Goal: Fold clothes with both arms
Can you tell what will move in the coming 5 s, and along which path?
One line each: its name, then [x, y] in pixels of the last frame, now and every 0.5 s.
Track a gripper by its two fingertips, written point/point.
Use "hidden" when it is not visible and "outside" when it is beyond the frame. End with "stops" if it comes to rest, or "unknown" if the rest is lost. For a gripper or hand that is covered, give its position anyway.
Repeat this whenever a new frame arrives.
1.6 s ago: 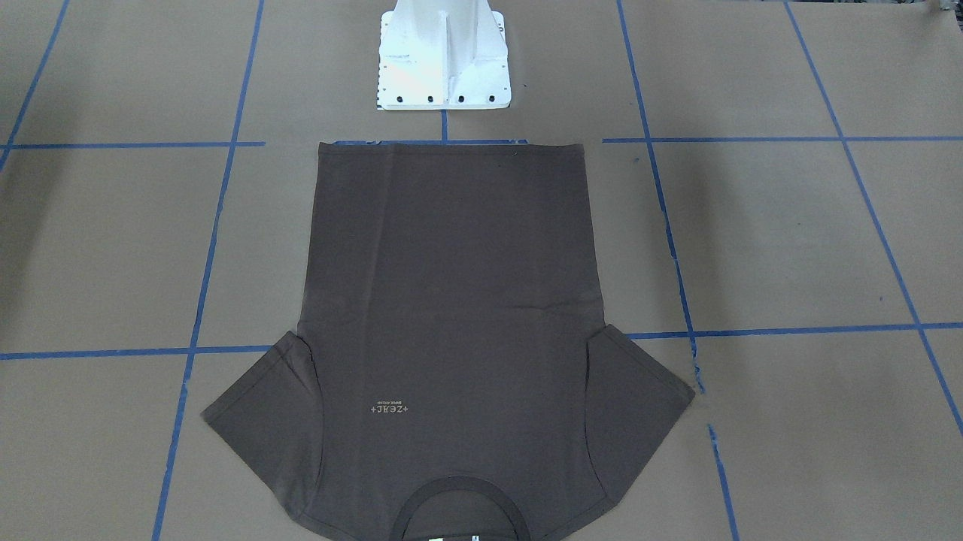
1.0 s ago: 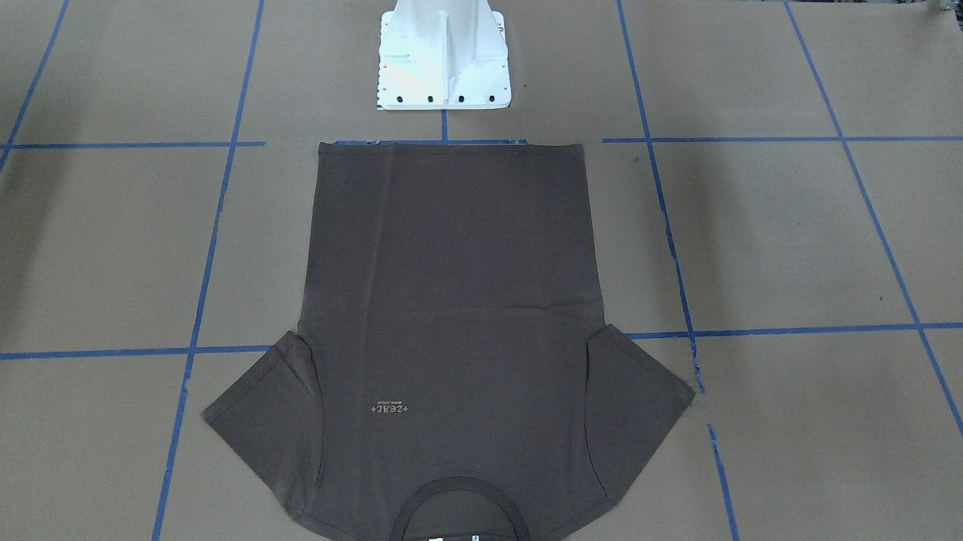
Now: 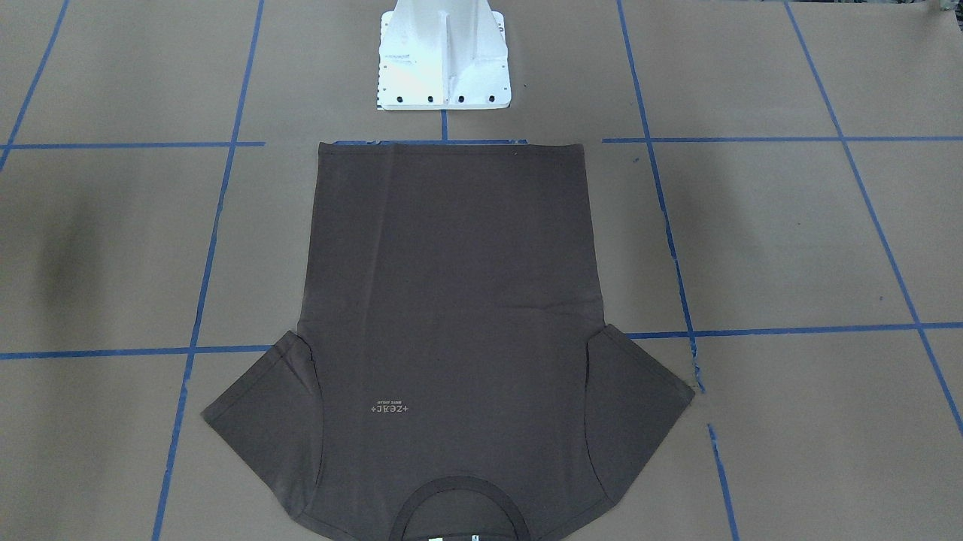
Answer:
robot's left gripper: outside outside outside outside outside outside outside outside outside outside outside/[901, 329]
robot's right gripper: outside [182, 394]/[121, 402] [247, 399]/[189, 404] [250, 408]/[192, 412] [243, 412]/[194, 415] [237, 415]/[217, 417] [258, 422]/[257, 422] [342, 414]/[342, 414] [381, 404]/[380, 404] [397, 395]/[362, 405] [330, 358]/[266, 366]

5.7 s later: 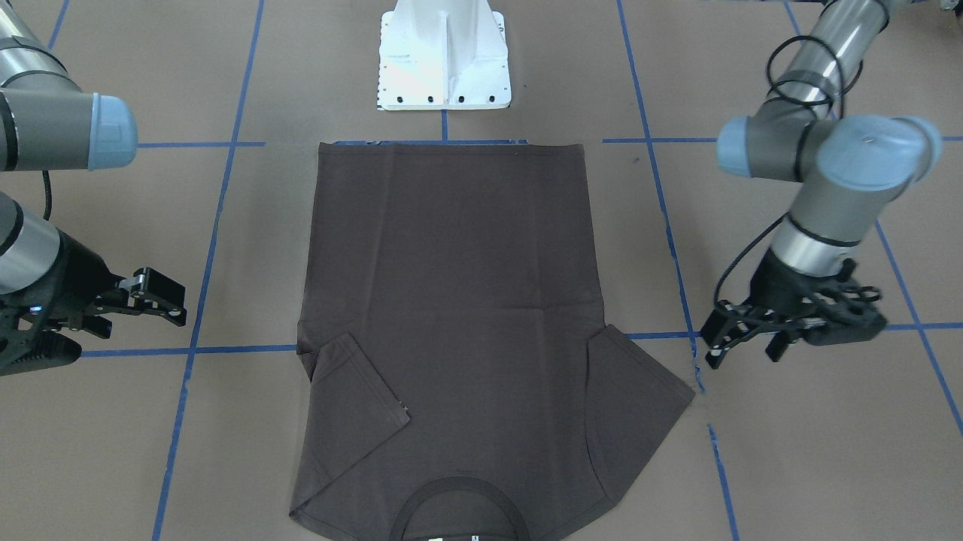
robot's left gripper: [767, 360]/[711, 366] [717, 382]/[666, 390] [704, 386]/[654, 393] [706, 392]/[662, 398] [701, 395]/[667, 400] [695, 397]/[670, 400] [677, 401]/[676, 401] [642, 406]/[641, 406] [569, 389]/[568, 389] [512, 386]/[511, 386] [511, 382]/[494, 385]

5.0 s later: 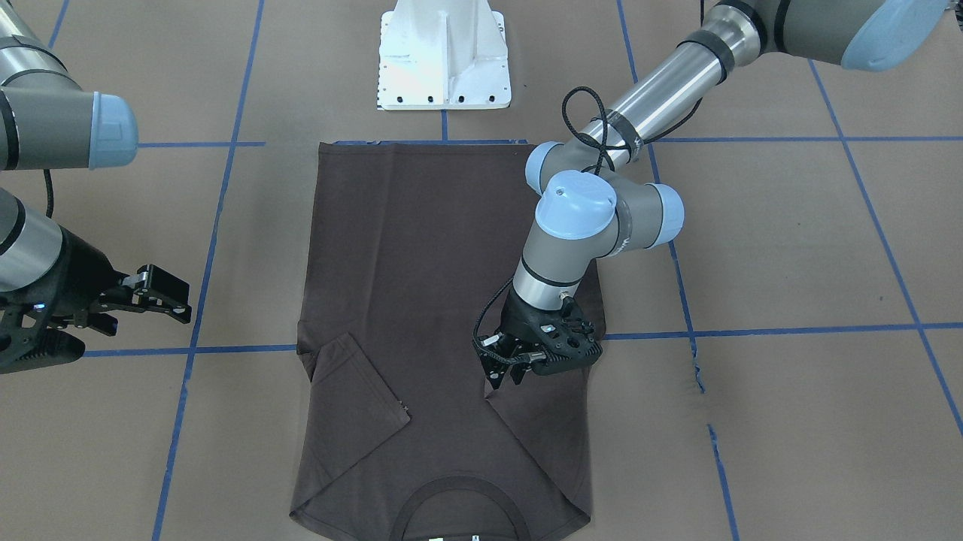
robot's left gripper: [509, 383]/[496, 385] [535, 352]/[483, 355] [599, 275]/[543, 270] [627, 238]/[571, 230] [629, 237]/[573, 229] [629, 237]/[573, 230] [629, 237]/[573, 230] [629, 238]/[573, 231] [630, 239]/[574, 232] [635, 234]/[581, 231] [612, 183]/[568, 190]
robot's right gripper: [187, 316]/[119, 328] [194, 298]/[129, 306] [239, 224]/[182, 222] [302, 172]/[255, 172] [340, 151]/[294, 146] [347, 150]/[301, 144] [346, 151]/[301, 145] [336, 151]/[314, 149] [327, 149]/[326, 149] [330, 144]/[329, 144] [334, 137]/[333, 137]

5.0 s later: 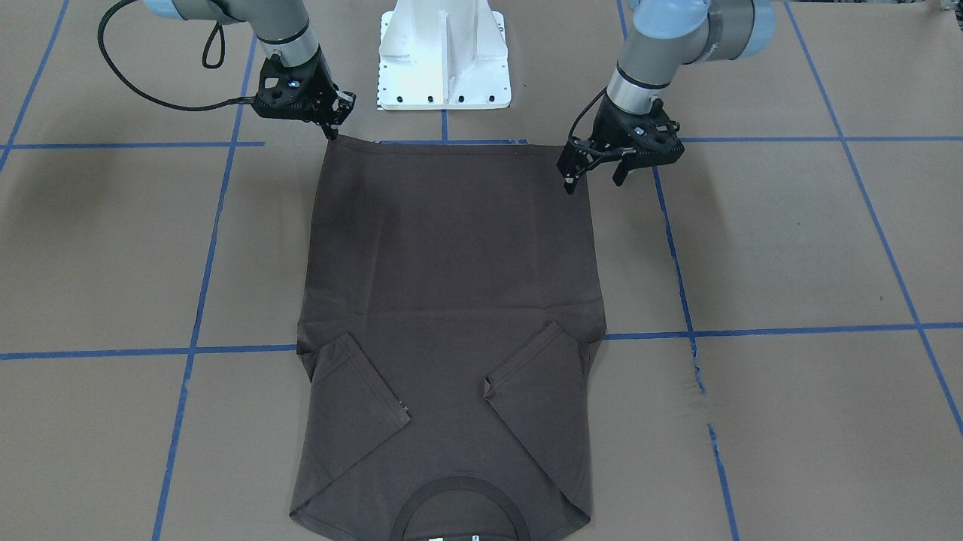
dark brown T-shirt: [448, 347] [448, 346] [448, 346] [448, 346] [448, 345] [448, 343] [444, 308] [439, 259] [435, 242] [436, 263] [440, 304]
robot's left gripper: [613, 186]/[569, 193] [593, 152]/[555, 164] [590, 144]/[556, 158] [591, 146]/[561, 158] [578, 151]/[569, 155] [572, 145]/[572, 146] [564, 115]/[563, 115] [551, 52]/[551, 53] [546, 36]/[546, 36] [565, 93]/[564, 94] [601, 187]/[600, 187]
robot's right gripper: [334, 137]/[333, 137] [335, 134]/[334, 134] [335, 135]/[334, 135] [334, 136]/[333, 136] [334, 137]/[332, 137] [331, 134]/[330, 134] [326, 103]/[325, 103] [303, 48]/[302, 48] [295, 54]/[293, 54] [289, 120]/[288, 120] [285, 212]/[283, 212]

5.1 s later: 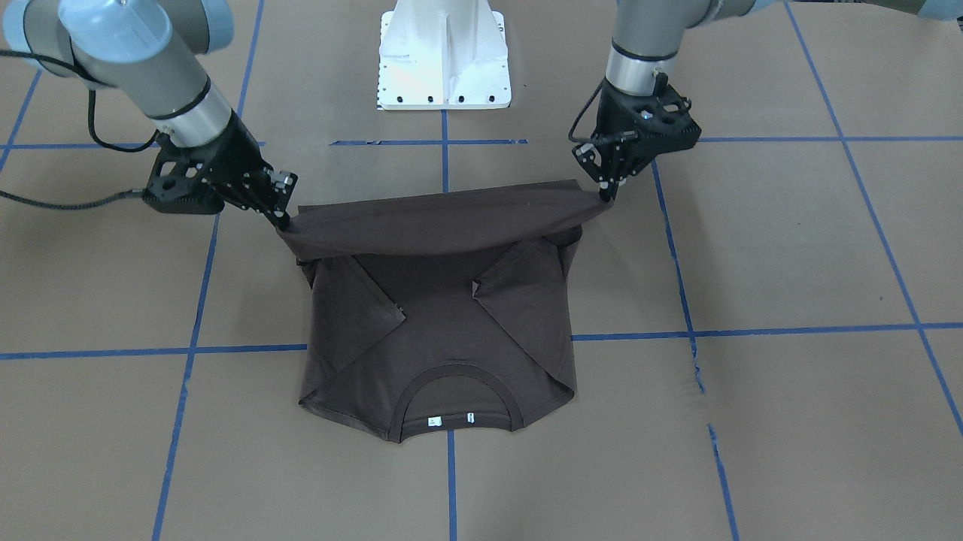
robot's left gripper: [607, 203]/[606, 203] [623, 268]/[621, 268] [614, 299]/[613, 299] [625, 340]/[624, 340] [618, 347]/[617, 348] [613, 353]/[609, 354] [642, 352]/[600, 366] [647, 348]/[592, 365] [642, 344]/[586, 360] stops
robot's right gripper: [285, 227]/[283, 227] [285, 291]/[283, 291] [291, 332]/[289, 331] [291, 369]/[290, 368] [295, 377]/[294, 376] [301, 377]/[297, 376] [328, 361]/[282, 351] [324, 297]/[275, 287] [333, 260]/[288, 252] [334, 250]/[305, 245] [320, 243]/[319, 243]

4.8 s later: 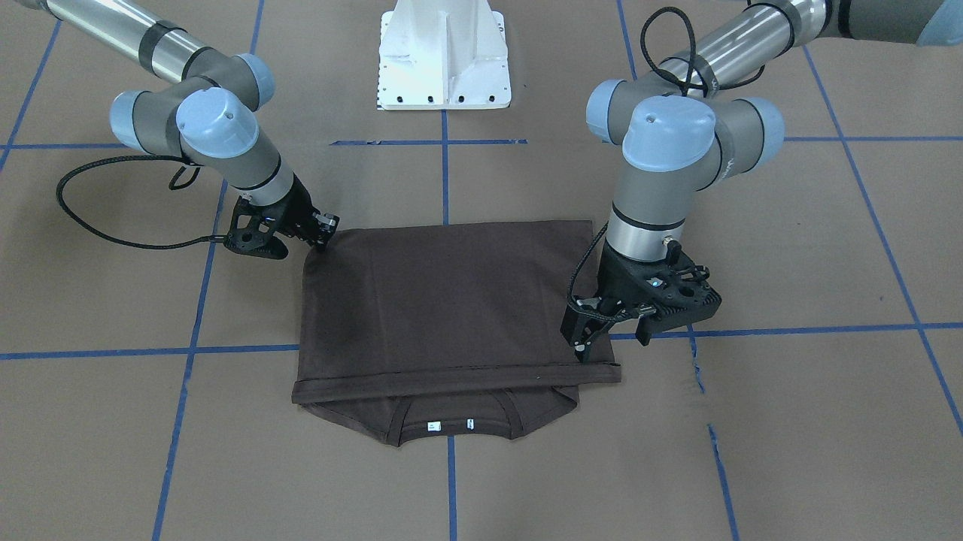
dark brown T-shirt: [447, 326] [420, 302] [396, 264] [373, 223] [370, 218] [370, 218] [370, 218] [374, 221] [395, 236] [415, 258] [434, 289]
robot's left gripper: [638, 344]/[582, 360] [633, 342]/[576, 357] [624, 338]/[568, 354] [585, 294]/[531, 306] [537, 203]/[495, 218] [538, 179]/[501, 195] [530, 180]/[496, 195] [514, 196]/[510, 198] [529, 223]/[528, 223] [566, 326]/[566, 326] [549, 415]/[548, 415]
robot's right gripper: [325, 247]/[317, 246] [303, 213]/[301, 212] [296, 115]/[294, 115] [320, 84]/[291, 86] [323, 107]/[278, 110] [329, 114]/[284, 120] [335, 121]/[290, 127] stops

